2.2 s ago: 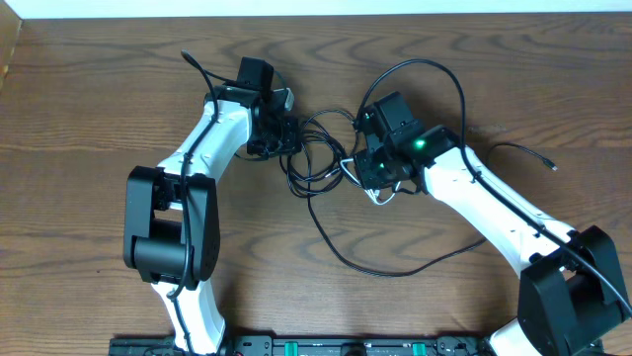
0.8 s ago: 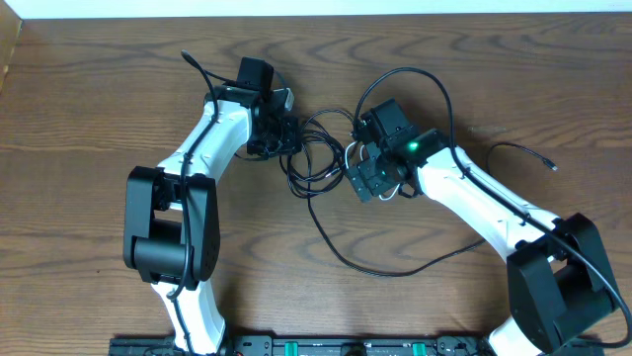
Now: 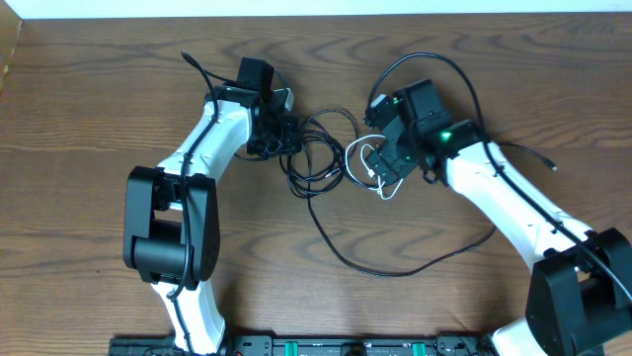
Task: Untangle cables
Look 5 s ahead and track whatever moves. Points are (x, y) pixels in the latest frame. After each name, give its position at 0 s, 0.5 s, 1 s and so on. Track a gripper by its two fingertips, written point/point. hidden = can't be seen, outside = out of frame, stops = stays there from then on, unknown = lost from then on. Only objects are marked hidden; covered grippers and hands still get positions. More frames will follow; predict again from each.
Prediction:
white cable: (374, 167) (375, 167) (379, 173) (379, 126) (431, 96) (538, 99) (557, 137) (603, 152) hidden (619, 221) hidden
robot's right gripper: (374, 162)/(409, 130) (366, 161)/(397, 130) (377, 152)/(377, 152) (382, 112)/(382, 112) (454, 75)/(454, 75) (614, 25)/(614, 25) outside outside outside outside (613, 168)/outside

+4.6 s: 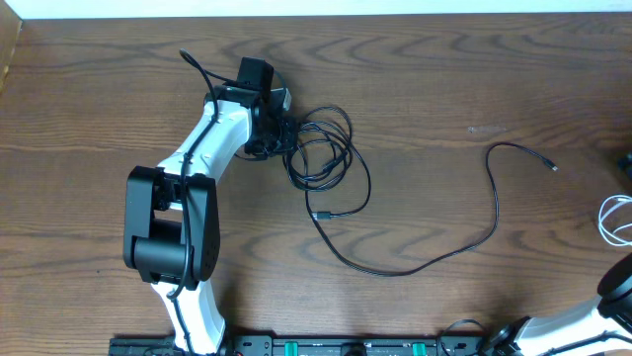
white cable: (619, 221) hidden hidden hidden hidden (622, 208) (621, 200) (609, 158) (590, 129) (588, 125) (590, 121)
robot's right gripper: outside (607, 166)/outside (595, 205)/(628, 246) (614, 216)/(617, 223) (592, 186)/(599, 197) (576, 149)/(612, 184) (589, 163)/(625, 196) (561, 106)/(593, 130) (531, 91)/(557, 115) (577, 65)/(612, 95) (595, 123)/outside

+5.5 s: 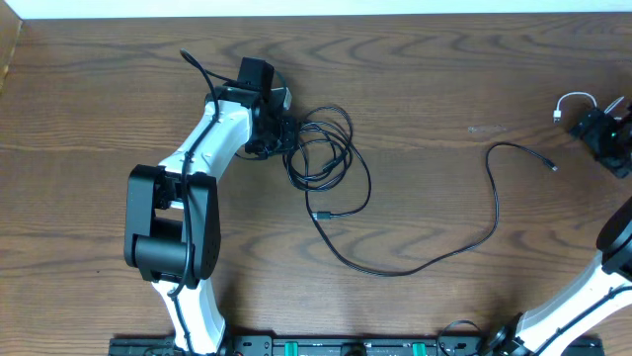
white cable: (591, 118) hidden hidden (589, 117) (586, 118) (576, 122) stops
short black cable: (326, 160) (326, 160) (326, 160) (326, 160) (326, 160) (326, 160) (326, 160) (326, 160) (329, 161) (326, 164) (311, 148)
robot's left gripper: (290, 146)/(298, 145) (290, 146)/(298, 145) (290, 148)/(298, 147) (290, 148)/(298, 147) (290, 147)/(298, 147) (290, 147)/(298, 147) (290, 147)/(298, 147) (291, 148)/(298, 147) (301, 150)/(303, 150) (301, 153)/(302, 153) (290, 117)/(292, 117)
robot's right gripper: (576, 123)/(609, 152) (536, 107)/(571, 128) (547, 92)/(584, 112) (591, 109)/(630, 135) (562, 110)/(595, 133) (562, 104)/(596, 129) (563, 95)/(597, 124) (454, 117)/(488, 137) (368, 124)/(407, 129) (325, 148)/(349, 147) (338, 147)/(340, 147)

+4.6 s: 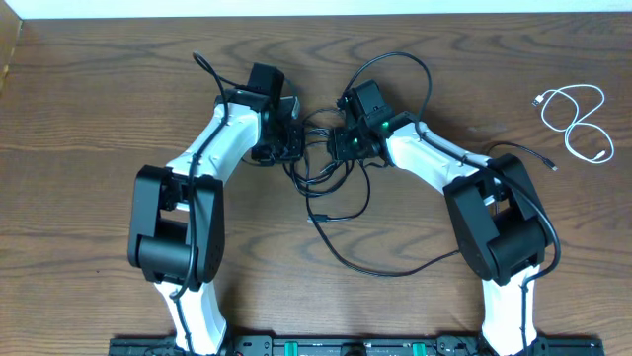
long black cable: (392, 197) (389, 188) (389, 191) (388, 193) (388, 193) (388, 193) (388, 193) (388, 193) (389, 190) (383, 189) (376, 188)
short black cable: (326, 164) (307, 143) (300, 152) (294, 158) (294, 158) (294, 158) (294, 159) (296, 161) (282, 129) (253, 108) (212, 93)
robot's left gripper: (300, 156)/(301, 156) (283, 105)/(285, 106) (195, 64)/(197, 64) (214, 108)/(239, 101) (232, 127)/(270, 127) (240, 138)/(276, 141) (249, 134)/(270, 136) (259, 140)/(260, 141) (236, 80)/(238, 80) (200, 54)/(202, 54) (111, 10)/(114, 10)

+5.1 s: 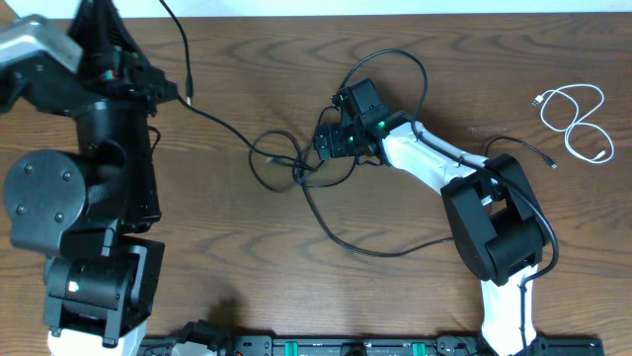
short black cable: (200, 91) (202, 85) (176, 81) (196, 104) (225, 148) (241, 169) (237, 184) (231, 196) stops
robot's left gripper: (95, 3)/(98, 3) outside outside (146, 22)/(148, 22) (193, 92)/(195, 91) (199, 144)/(201, 143) (186, 166)/(205, 151) (164, 184)/(201, 158) (192, 151)/(210, 134) (198, 168)/(210, 150) (203, 179)/(212, 160)
robot's right gripper: (317, 145)/(351, 142) (319, 143)/(358, 140) (339, 133)/(379, 140) (357, 119)/(396, 130) stops

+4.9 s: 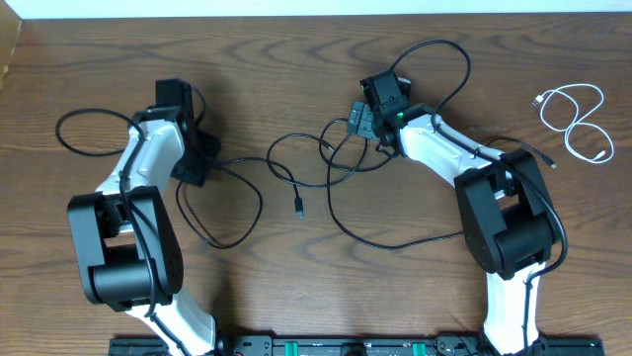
long black cable: (385, 182) (385, 182) (385, 182) (385, 182) (385, 182) (385, 182) (386, 183) (387, 188) (388, 194) stops
short black cable: (231, 196) (231, 196) (228, 199) (218, 210) (215, 213) (214, 213) (222, 208) (247, 196) (270, 185) (282, 179) (283, 177)
robot's left gripper: (201, 176)/(211, 157) (205, 173)/(213, 155) (205, 173)/(209, 166) (200, 173)/(202, 169) (194, 178)/(200, 168) (194, 177)/(200, 168) (226, 164)/(227, 162) (256, 147)/(257, 146) (299, 141)/(310, 126) (301, 146)/(322, 123) (290, 147)/(318, 128)
robot's right gripper: (357, 119)/(397, 130) (357, 119)/(397, 130) (357, 119)/(397, 130) (357, 119)/(397, 130) (355, 119)/(395, 129) (329, 130)/(369, 129) (344, 135)/(344, 135) (316, 117)/(316, 117) (301, 129)/(307, 119) (300, 130)/(320, 114) (330, 131)/(365, 128)

